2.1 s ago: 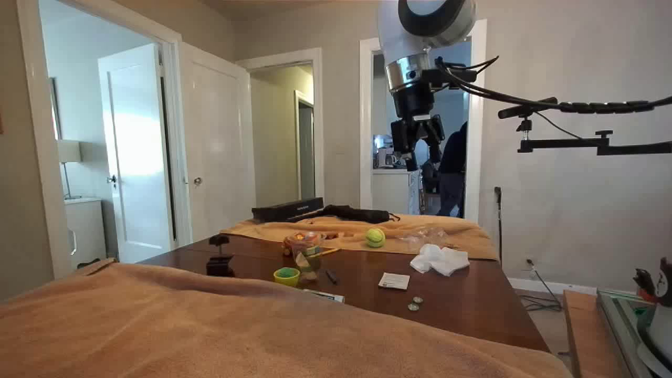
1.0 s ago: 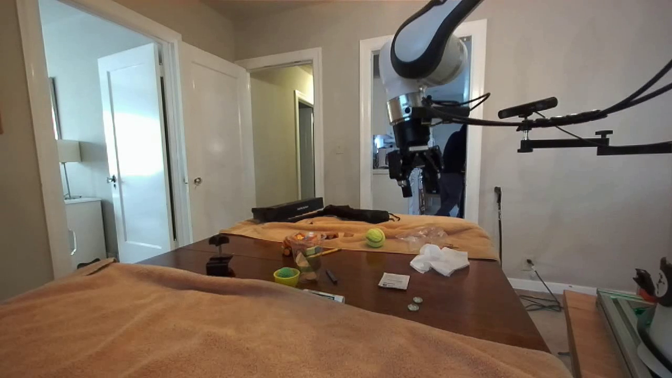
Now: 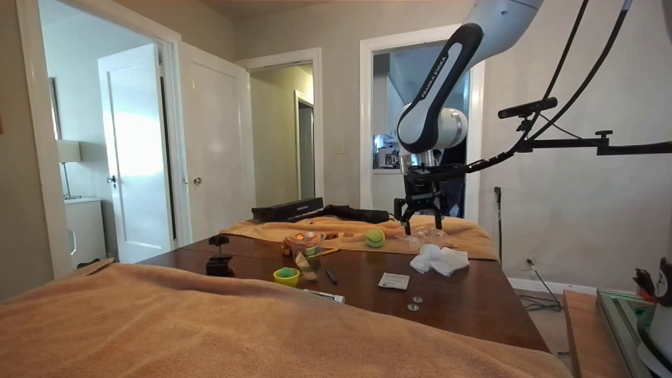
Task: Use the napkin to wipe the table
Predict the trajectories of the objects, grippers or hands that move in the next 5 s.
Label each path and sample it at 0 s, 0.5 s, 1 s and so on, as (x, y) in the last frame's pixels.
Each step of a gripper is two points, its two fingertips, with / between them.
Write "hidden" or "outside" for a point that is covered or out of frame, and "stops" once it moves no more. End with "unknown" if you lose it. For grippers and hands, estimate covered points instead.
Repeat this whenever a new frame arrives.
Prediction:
white napkin: (439, 259) (439, 259) (439, 259) (444, 257) (441, 254) (421, 239) (395, 227) (386, 233) (369, 242) (349, 256) (339, 256)
gripper: (439, 228)/(410, 234) (445, 230)/(416, 236) (446, 239)/(422, 243) (438, 254)/(429, 256) (432, 258)/(432, 258) (404, 226)/(404, 226) (374, 223)/(374, 223) (368, 230)/(368, 230) (353, 235)/(353, 235) (333, 253)/(333, 253) (324, 258)/(324, 258)

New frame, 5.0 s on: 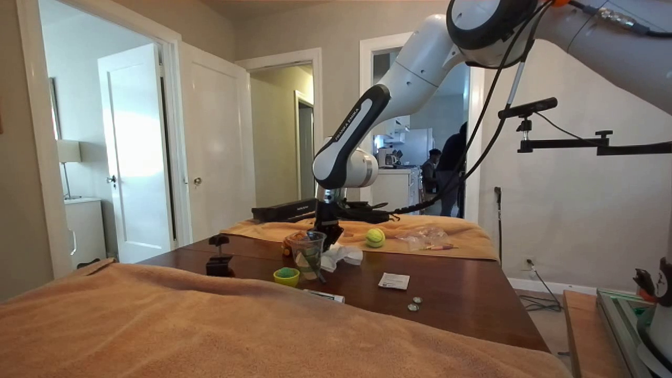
white napkin: (339, 256) (340, 257) (342, 258) (350, 255) (341, 260) (352, 257) (362, 254) (365, 254) (368, 254) (364, 255) (354, 256)
gripper: (324, 258)/(324, 258) (311, 262)/(311, 262) (327, 258)/(327, 258) (334, 255)/(334, 255) (318, 264)/(318, 264) (334, 261)/(334, 261) (342, 256)/(342, 256) (320, 261)/(320, 262) (339, 261)/(339, 261) (352, 253)/(352, 253) (332, 257)/(332, 258)

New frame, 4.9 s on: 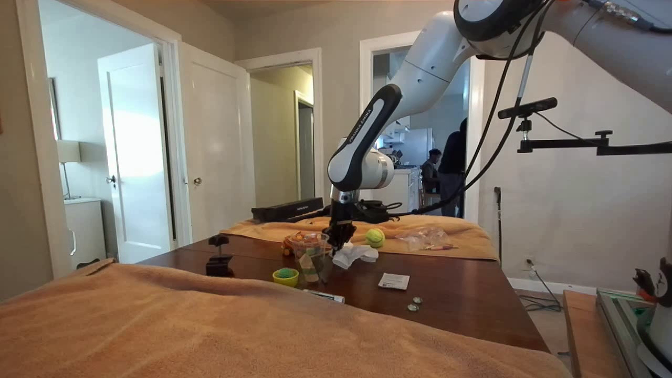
white napkin: (355, 255) (353, 258) (352, 260) (372, 264) (387, 264) (388, 264) (385, 264) (375, 282) (375, 284) (379, 287) (383, 289)
gripper: (338, 256)/(337, 256) (326, 260)/(326, 260) (332, 262)/(332, 262) (352, 267)/(352, 267) (374, 271)/(374, 271) (374, 271)/(374, 271) (373, 272)/(373, 272) (349, 290)/(349, 290) (349, 290)/(349, 291) (362, 289)/(355, 300) (370, 262)/(357, 279)

